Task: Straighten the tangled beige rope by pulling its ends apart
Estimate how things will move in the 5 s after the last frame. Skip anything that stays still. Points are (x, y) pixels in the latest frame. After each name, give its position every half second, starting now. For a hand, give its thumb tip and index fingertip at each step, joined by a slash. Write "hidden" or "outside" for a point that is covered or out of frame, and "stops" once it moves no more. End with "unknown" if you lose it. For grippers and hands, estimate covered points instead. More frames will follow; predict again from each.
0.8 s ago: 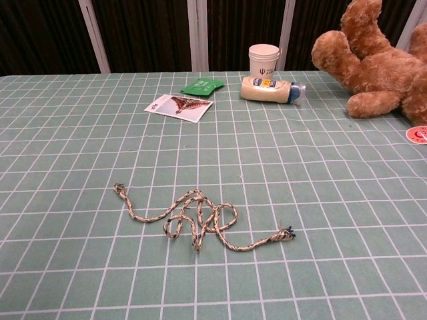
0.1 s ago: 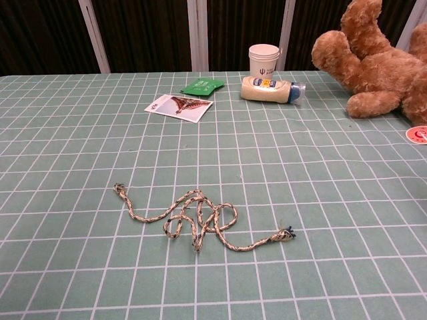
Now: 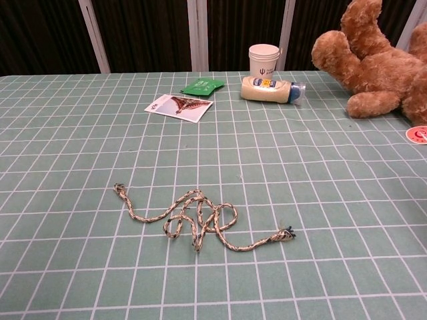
right robot hand: outside outside (296, 240)/(284, 218) (277, 241)/(268, 221) (266, 248)/(258, 229) (262, 250)/(259, 236) (258, 251)/(257, 238) (259, 250)/(260, 241) (261, 248)/(265, 242) (270, 241)/(273, 235) (279, 238)/(282, 232)

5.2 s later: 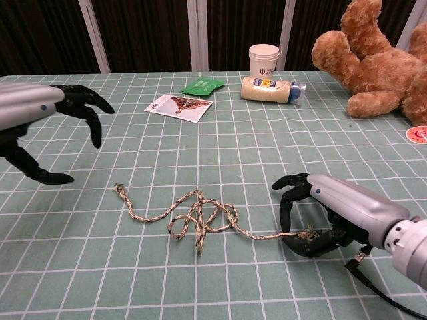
beige patterned rope: (209, 218) (217, 218) (222, 218) (226, 217) (229, 217) (233, 214) (236, 188) (213, 158) (217, 169) (216, 162) (216, 180)
left robot hand: (72, 179)/(97, 146) (110, 207)/(126, 186) (132, 218)/(143, 205) (141, 220)/(148, 210) (147, 222)/(150, 217) (148, 206)/(150, 201) (117, 154)/(118, 148) (35, 131)/(34, 125) (9, 148)/(8, 142) (4, 163)/(3, 157) (13, 179)/(13, 173)
right robot hand: (283, 237)/(286, 232) (295, 235)/(297, 230) (303, 232)/(306, 227) (308, 229)/(310, 225) (312, 228)/(315, 222) (320, 219)/(323, 214) (350, 181)/(353, 175) (411, 149)/(414, 144) outside outside outside

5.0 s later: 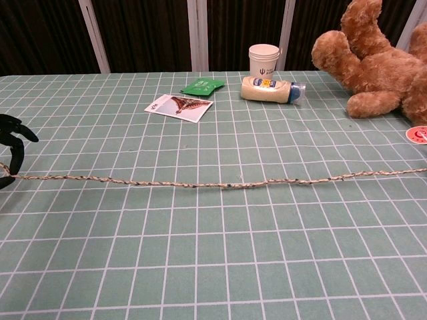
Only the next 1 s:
beige patterned rope: (216, 180) (216, 191) (216, 191)
left robot hand: (13, 179)/(13, 173) (2, 200)/(29, 160) outside

